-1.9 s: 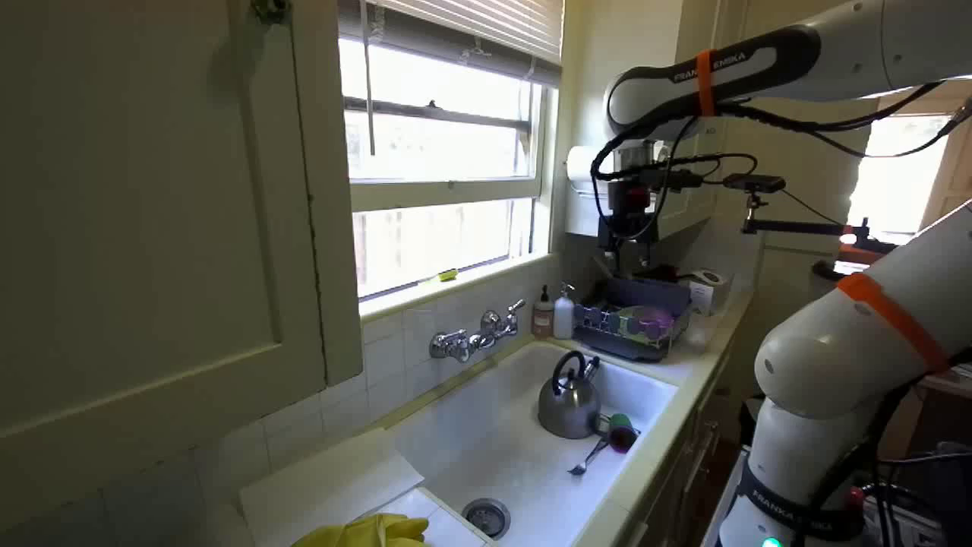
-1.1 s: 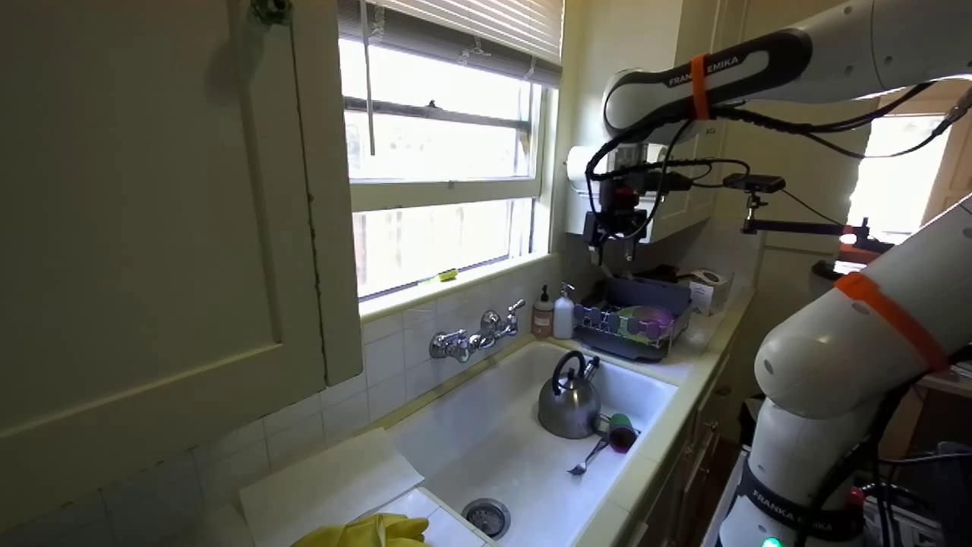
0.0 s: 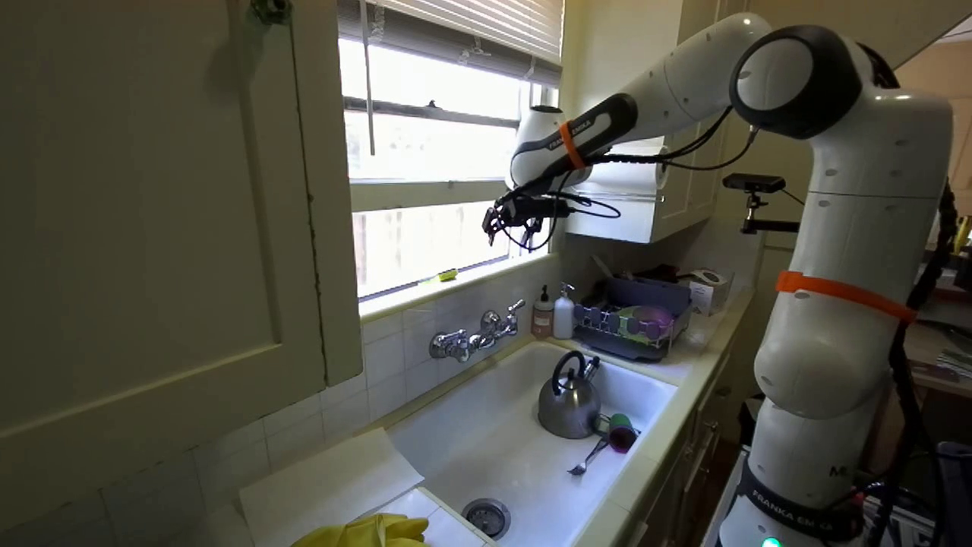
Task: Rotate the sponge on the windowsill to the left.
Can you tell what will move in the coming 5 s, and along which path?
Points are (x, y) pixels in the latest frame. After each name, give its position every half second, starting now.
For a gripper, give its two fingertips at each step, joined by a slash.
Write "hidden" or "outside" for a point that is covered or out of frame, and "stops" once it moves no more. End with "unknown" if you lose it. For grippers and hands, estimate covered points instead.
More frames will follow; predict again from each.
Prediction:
gripper: (523, 245)/(493, 246) (517, 246)/(487, 247) (509, 248)/(479, 248) (495, 257)/(466, 254) (484, 260)/(455, 257) (468, 262)/(440, 259) (460, 266)/(432, 264) (455, 272)/(434, 271) (449, 272)/(445, 272) (449, 270)/(448, 270) (458, 264)/(457, 264)

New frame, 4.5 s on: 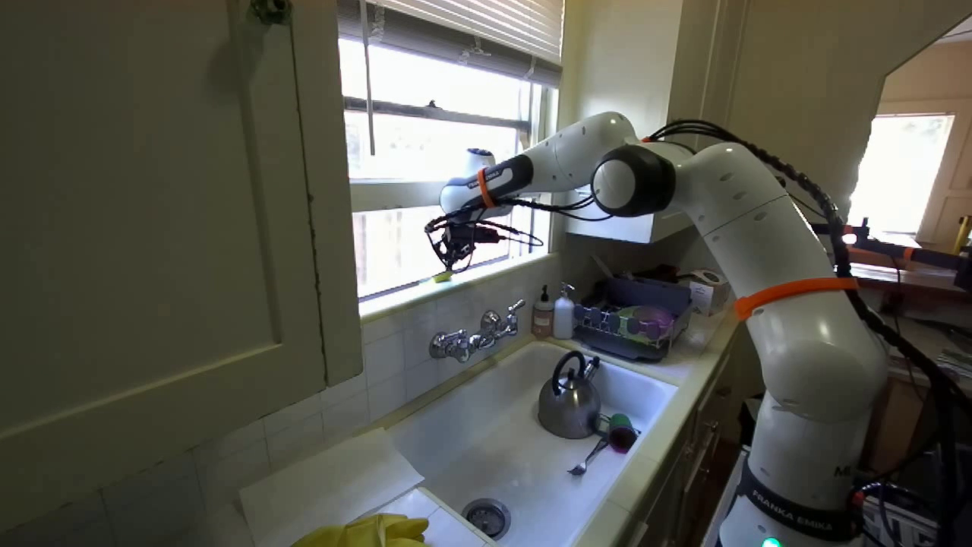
yellow and blue sponge: (437, 278) (440, 278) (443, 278) (395, 278) (255, 280) (415, 280) (449, 279) stops

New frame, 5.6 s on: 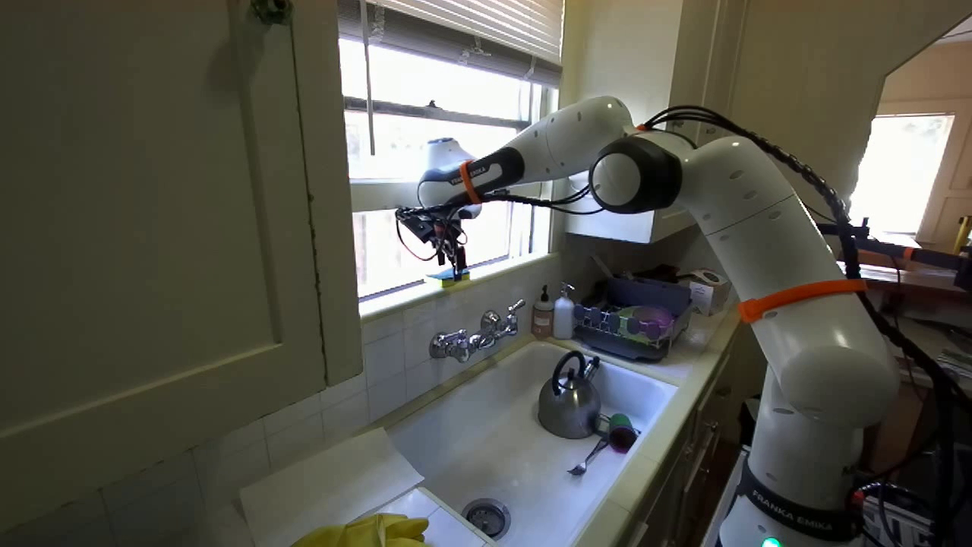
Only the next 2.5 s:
gripper: (459, 279)/(444, 265) (462, 273)/(447, 260) (479, 259)/(453, 250) (496, 247)/(465, 241) (506, 241)/(473, 239) (501, 242)/(474, 242)

